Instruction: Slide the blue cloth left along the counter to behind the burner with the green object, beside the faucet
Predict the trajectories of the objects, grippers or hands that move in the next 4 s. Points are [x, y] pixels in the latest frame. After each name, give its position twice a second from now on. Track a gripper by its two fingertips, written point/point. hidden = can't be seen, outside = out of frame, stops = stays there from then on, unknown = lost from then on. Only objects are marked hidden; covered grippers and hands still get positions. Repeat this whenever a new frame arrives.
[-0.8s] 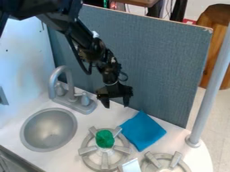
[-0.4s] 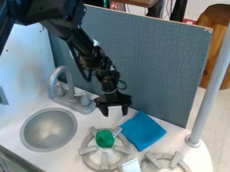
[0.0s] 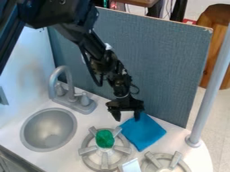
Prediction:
blue cloth: [142, 131] [142, 131] [142, 131] [141, 130] [133, 127] [129, 126] [113, 119] [104, 115] [106, 115]
black robot gripper: [118, 121]/[137, 120] [128, 124]/[147, 126] [138, 128]/[156, 132] [139, 129]/[158, 134] [130, 130]/[147, 134] [124, 129]/[142, 132] [109, 123]/[126, 124] [100, 120]/[117, 120] [104, 119]/[120, 120]

